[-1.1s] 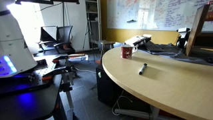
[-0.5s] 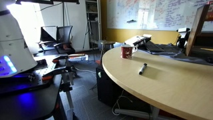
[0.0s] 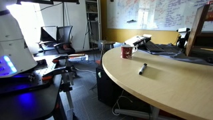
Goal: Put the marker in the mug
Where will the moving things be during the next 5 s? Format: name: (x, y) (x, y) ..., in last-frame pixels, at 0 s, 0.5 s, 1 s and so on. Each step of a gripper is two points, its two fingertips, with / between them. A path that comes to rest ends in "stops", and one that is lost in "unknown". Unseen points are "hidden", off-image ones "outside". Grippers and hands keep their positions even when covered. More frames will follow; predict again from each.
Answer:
black and grey marker: (143, 69) (143, 69) (143, 69) (143, 69) (143, 69) (143, 69) (143, 69) (143, 69) (143, 69) (143, 69) (142, 59)
gripper: outside/(114, 2) (143, 28)/(127, 31) (147, 43)/(131, 43) (147, 43)/(131, 42) (147, 54)/(132, 53) (147, 64)/(132, 62) (152, 63)/(137, 62) (155, 64)/(142, 63) (152, 68)/(139, 65) (146, 68)/(143, 67) (147, 57)/(144, 56)

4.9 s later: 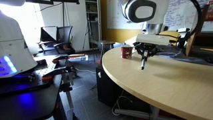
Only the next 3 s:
black and grey marker: (144, 61) (137, 51) (129, 42) (126, 37) (125, 36) (126, 45) (126, 50)
gripper: (146, 60)/(143, 60) (142, 46)/(139, 46) (129, 36)/(127, 37) (120, 30)/(118, 30) (124, 31)/(122, 31) (128, 35)/(124, 36) (135, 33)/(125, 33)

